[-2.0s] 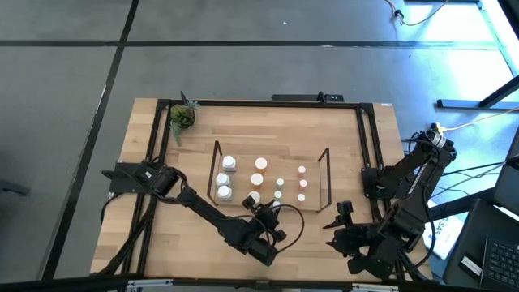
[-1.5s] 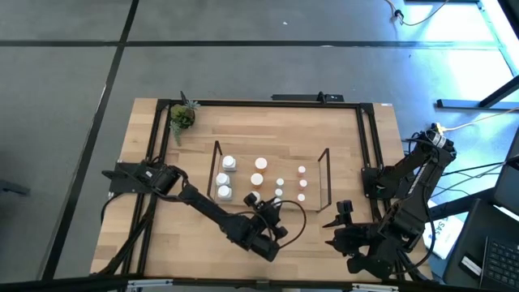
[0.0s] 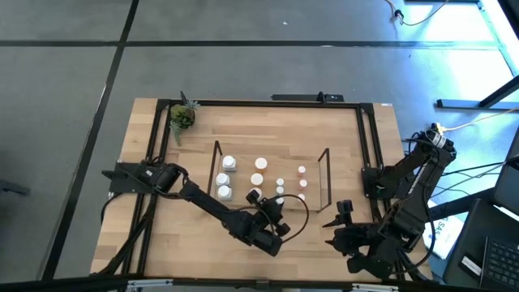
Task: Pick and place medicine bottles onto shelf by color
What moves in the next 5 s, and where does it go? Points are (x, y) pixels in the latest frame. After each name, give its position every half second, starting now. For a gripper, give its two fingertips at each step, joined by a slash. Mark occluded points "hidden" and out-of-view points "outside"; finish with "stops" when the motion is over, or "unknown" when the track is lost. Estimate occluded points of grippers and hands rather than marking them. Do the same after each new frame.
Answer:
green bottle with white cap: (280, 203) (280, 203) (280, 204) (280, 202) (281, 200) (281, 200) (281, 200) (280, 199) (279, 199) (282, 203) (289, 215)
robot's left gripper: (279, 198)/(283, 203) (279, 198)/(283, 203) (278, 198)/(283, 203) (280, 198)/(284, 203) (280, 198)/(285, 203) (280, 197)/(285, 202) (280, 197)/(285, 202) (278, 196)/(283, 200) (278, 195)/(284, 201) (279, 197)/(287, 206) (284, 199)/(292, 209)

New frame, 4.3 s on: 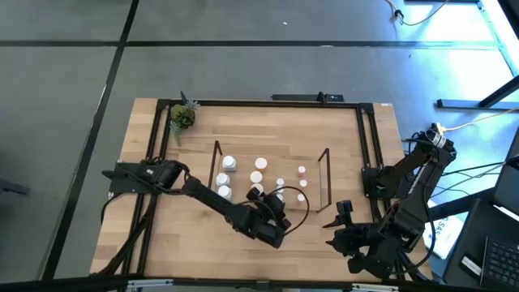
green bottle with white cap: (279, 199) (286, 210) (294, 222) (301, 234) (301, 234) (301, 234) (301, 234) hidden hidden hidden hidden
robot's left gripper: (277, 195)/(285, 203) (283, 199)/(291, 209) (283, 201)/(292, 211) (282, 221)/(289, 233) (269, 242)/(276, 254) (251, 253)/(259, 264) stops
robot's right gripper: (326, 242)/(324, 228) (326, 243)/(323, 229) (326, 243)/(323, 229) (326, 243)/(323, 229) (326, 243)/(323, 229) (325, 245)/(323, 230) (318, 246)/(318, 232) (309, 245)/(312, 233) (299, 239)/(304, 228) stops

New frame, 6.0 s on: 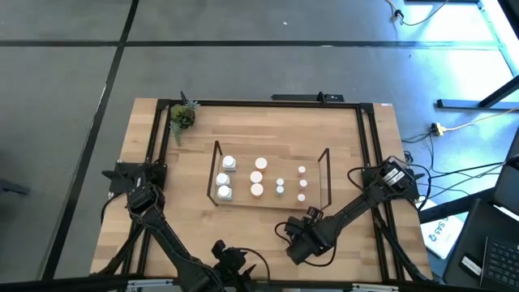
robot's left gripper: (247, 254)/(255, 265) (247, 254)/(255, 265) (249, 251)/(256, 263) (253, 247)/(258, 260) (256, 242)/(261, 255) (258, 247)/(262, 260) (261, 244)/(265, 257) (261, 248)/(263, 257) stops
robot's right gripper: (298, 235)/(301, 228) (297, 234)/(300, 228) (290, 236)/(292, 229) (273, 246)/(274, 239) (263, 255)/(263, 247) stops

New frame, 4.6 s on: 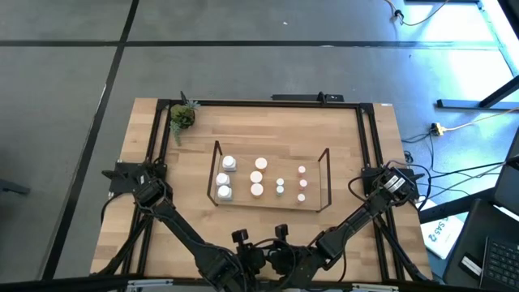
robot's left gripper: (262, 250)/(264, 256) (262, 251)/(264, 257) (262, 251)/(264, 257) (262, 251)/(264, 258) (262, 251)/(264, 258) (261, 250)/(263, 256) (261, 248)/(263, 254) (266, 234)/(267, 241) (262, 230)/(262, 236) (252, 233)/(253, 239) (257, 233)/(258, 239)
robot's right gripper: (262, 255)/(261, 247) (262, 256)/(261, 248) (261, 256)/(260, 248) (261, 258)/(260, 250) (261, 259)/(260, 247) (269, 256)/(267, 243) (282, 259)/(280, 246) (305, 253)/(304, 240) (310, 252)/(310, 239) (310, 252)/(309, 239) (307, 248)/(307, 235)

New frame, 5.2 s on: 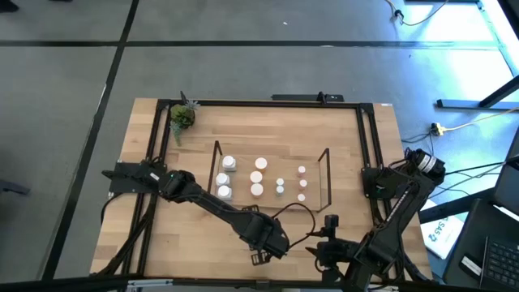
robot's left gripper: (257, 233)/(258, 239) (257, 232)/(258, 238) (258, 231)/(259, 236) (255, 231)/(257, 236) (255, 230)/(258, 237) (255, 227)/(259, 237) (256, 226)/(260, 237) (251, 230)/(255, 242) (241, 245)/(246, 256) (238, 249)/(243, 261) (236, 251)/(241, 263)
robot's right gripper: (306, 247)/(307, 234) (306, 248)/(306, 235) (306, 248)/(306, 235) (307, 251)/(307, 238) (314, 261)/(312, 247) (315, 262)/(313, 249) (315, 263)/(313, 249) (314, 266)/(312, 252) (314, 267)/(312, 253) (300, 260)/(298, 247) (277, 251)/(274, 239)

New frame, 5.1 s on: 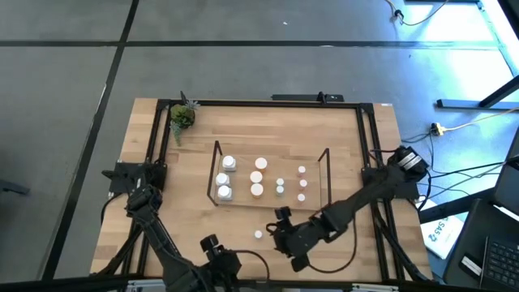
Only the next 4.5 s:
robot's right gripper: (275, 249)/(271, 237) (264, 239)/(261, 228) (262, 240)/(259, 228) (259, 242)/(256, 231) (259, 242)/(256, 231) (258, 242)/(255, 231) (257, 242)/(255, 233) (257, 241)/(255, 234) (262, 236)/(260, 229) (273, 223)/(272, 216)

